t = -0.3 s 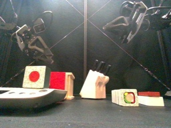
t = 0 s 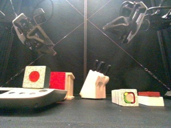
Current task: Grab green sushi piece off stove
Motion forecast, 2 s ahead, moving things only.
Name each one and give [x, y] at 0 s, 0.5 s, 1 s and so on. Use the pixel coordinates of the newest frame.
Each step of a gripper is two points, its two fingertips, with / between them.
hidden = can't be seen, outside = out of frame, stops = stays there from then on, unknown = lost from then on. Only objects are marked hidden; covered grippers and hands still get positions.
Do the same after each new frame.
robot's left gripper: [53, 48]/[48, 39] [47, 53]/[36, 43] [44, 63]/[28, 54] [43, 73]/[27, 66] [42, 71]/[31, 67]

